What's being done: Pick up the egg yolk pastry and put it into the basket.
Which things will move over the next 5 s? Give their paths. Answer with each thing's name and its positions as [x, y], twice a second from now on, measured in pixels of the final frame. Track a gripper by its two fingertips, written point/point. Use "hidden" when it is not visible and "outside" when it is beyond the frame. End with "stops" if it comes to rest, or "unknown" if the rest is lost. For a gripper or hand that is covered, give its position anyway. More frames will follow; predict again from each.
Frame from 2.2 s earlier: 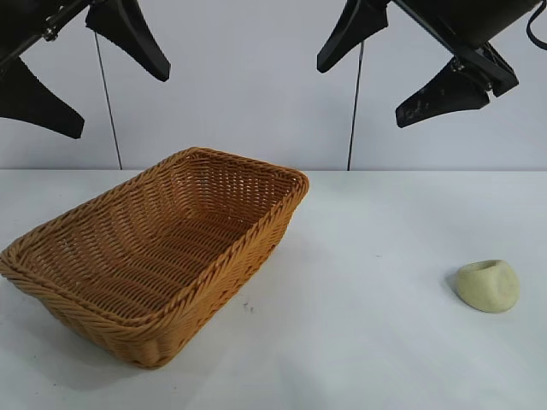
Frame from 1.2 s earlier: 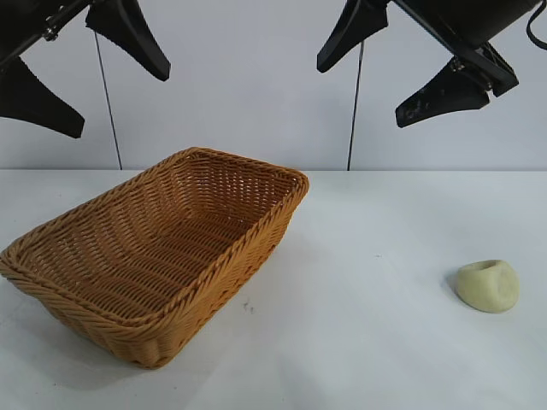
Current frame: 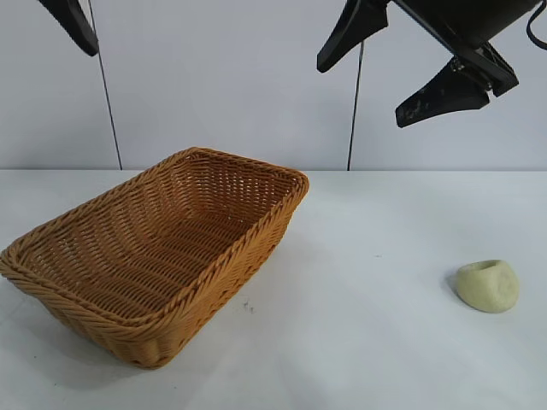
wicker basket: [156, 254] [156, 254] [156, 254] [156, 254] [161, 252] [193, 232] [232, 230] [258, 253] [264, 265] stops
left gripper: [94, 55]/[0, 121] [91, 123]/[0, 184] [88, 191]/[0, 247] [104, 256]/[17, 325] [100, 291]/[52, 343] [91, 263]/[73, 277] [111, 239]/[90, 239] [138, 247]/[117, 242] [145, 266]/[123, 260] [126, 227]/[59, 228] [83, 179]/[0, 184]

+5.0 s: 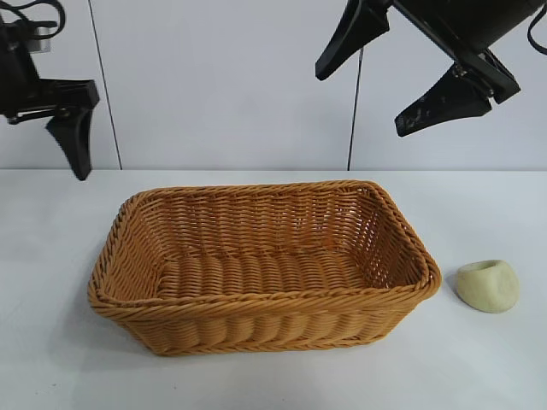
pale yellow egg yolk pastry: [487, 286] [487, 286] [487, 286] [487, 286] [487, 286] [487, 286] [487, 286] [487, 286] [487, 286] [497, 263] [439, 200]
left gripper: [83, 179]/[0, 184] [16, 170]/[0, 172] outside outside outside outside outside outside outside outside outside
right gripper: [319, 79]/[398, 134] [319, 79]/[398, 134] [319, 79]/[398, 134] [319, 79]/[398, 134] [319, 79]/[398, 135] [339, 102]/[423, 146] [446, 138]/[527, 160] [461, 213]/[545, 231] [458, 277]/[544, 297] [486, 269]/[526, 271] [433, 209]/[463, 204]

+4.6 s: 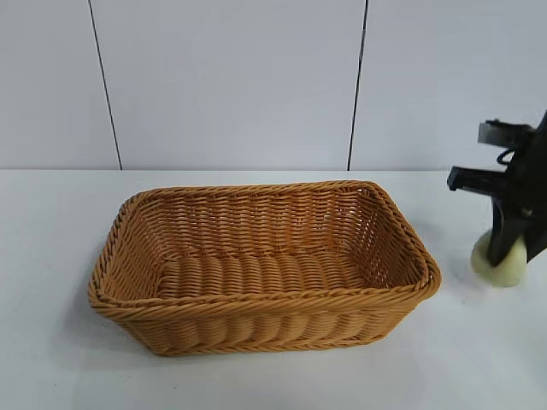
pale yellow egg yolk pastry: [499, 257] [424, 186] [355, 152] [305, 232] [279, 274] stops
right gripper: [493, 265]/[522, 262] [417, 195]/[448, 189] [346, 160]/[380, 152] [289, 234]/[331, 232] [260, 231]/[322, 230] [288, 154]/[379, 151] [430, 126]/[511, 128] [487, 154]/[545, 157] outside outside outside

